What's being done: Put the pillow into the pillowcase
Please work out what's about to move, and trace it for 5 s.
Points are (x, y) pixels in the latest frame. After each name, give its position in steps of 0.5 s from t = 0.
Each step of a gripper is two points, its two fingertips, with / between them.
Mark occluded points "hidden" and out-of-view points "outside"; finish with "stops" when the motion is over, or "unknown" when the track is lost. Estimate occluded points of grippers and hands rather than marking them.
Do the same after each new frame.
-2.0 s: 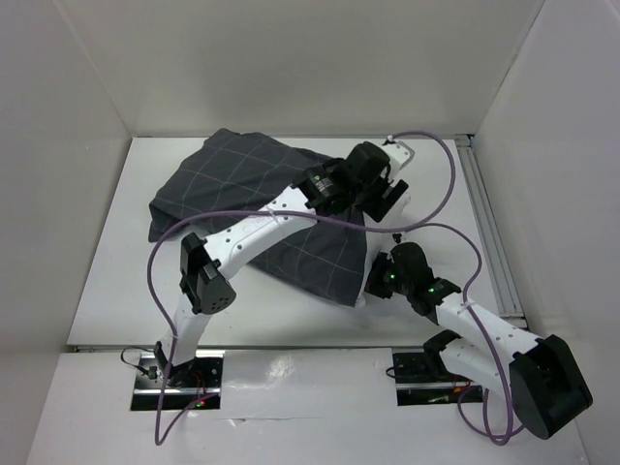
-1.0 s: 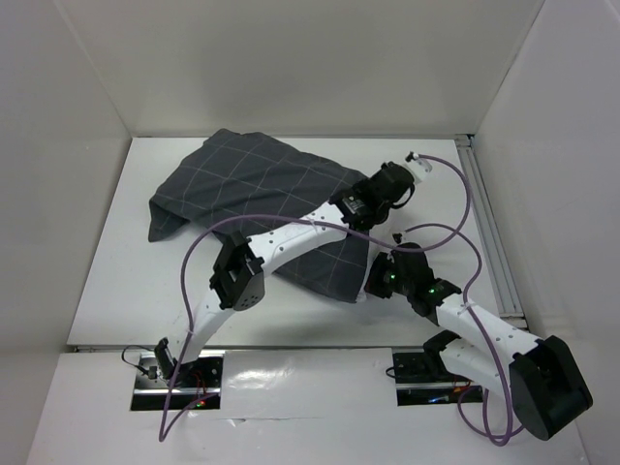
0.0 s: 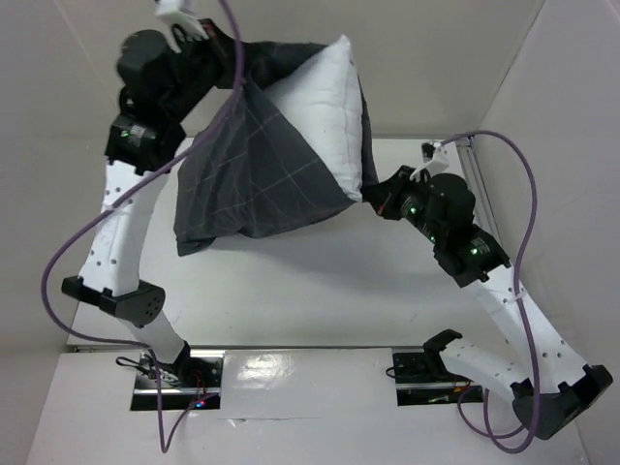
dark checked pillowcase: (267, 151) (278, 133) (282, 142) (277, 124) (286, 122) (284, 117) (299, 125) (298, 115) (290, 150) (277, 170) (285, 142)
white pillow: (281, 139) (286, 110) (291, 116) (285, 105) (290, 108) (285, 107) (296, 114) (297, 106) (288, 145) (276, 166) (283, 139)
robot's left gripper: (260, 47)/(260, 47) (174, 21)/(174, 21) (153, 3)/(153, 3) (154, 10)/(154, 10) (186, 16)/(186, 16) outside (218, 30)/(218, 30) (199, 9)/(199, 9) outside (187, 5)/(187, 5) outside
robot's right gripper: (365, 188)/(365, 188) (385, 64)/(385, 64) (376, 31)/(376, 31) (374, 23)/(374, 23) (373, 32)/(373, 32) (377, 4)/(377, 4) (339, 31)/(339, 31) (377, 13)/(377, 13) outside (378, 22)/(378, 22) outside

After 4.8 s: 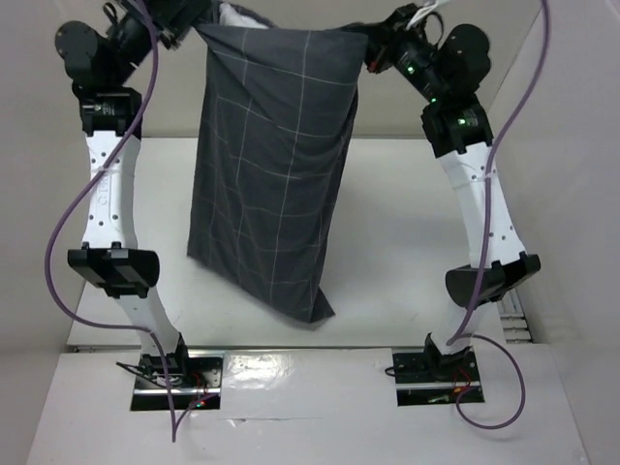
dark checked pillowcase: (274, 163) (300, 112) (304, 171) (301, 157) (298, 144) (303, 152) (300, 127) (303, 121) (285, 111) (253, 122) (307, 148)
white pillow: (272, 160) (300, 107) (303, 168) (300, 155) (297, 141) (302, 150) (300, 125) (303, 118) (285, 109) (250, 119) hidden
robot's left gripper: outside outside (226, 38)/(226, 38) (176, 5)/(176, 5) outside outside outside outside outside outside (194, 32)/(191, 14)
robot's right gripper: (350, 24)/(350, 24) outside (371, 38)/(371, 38) outside outside outside (386, 0)/(386, 0) outside outside (341, 23)/(341, 23) (429, 161)/(429, 161)

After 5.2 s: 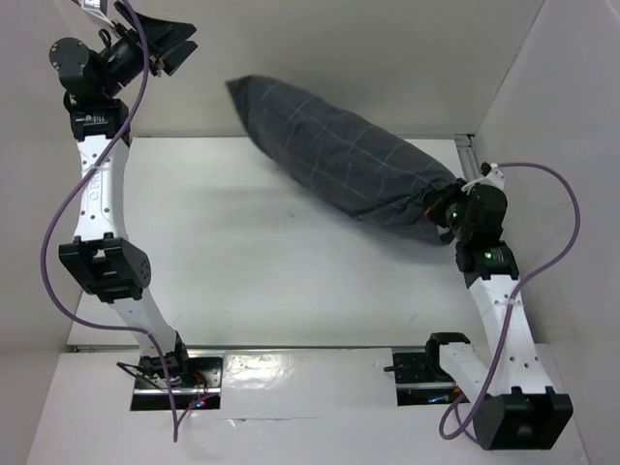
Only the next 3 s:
dark checked pillowcase: (341, 159) (344, 162) (329, 202) (316, 210) (309, 194) (308, 189) (308, 187)
robot's left gripper: (196, 43)/(195, 27) (213, 94)/(219, 81) (206, 99)/(218, 85) (250, 159)/(268, 152) (249, 215)/(268, 209) (254, 204)/(280, 203) unknown
robot's right gripper: (424, 195)/(424, 195) (423, 210)/(450, 228) (465, 219)/(491, 245) (401, 232)/(426, 251) (384, 196)/(408, 212) (403, 150)/(429, 165) unknown

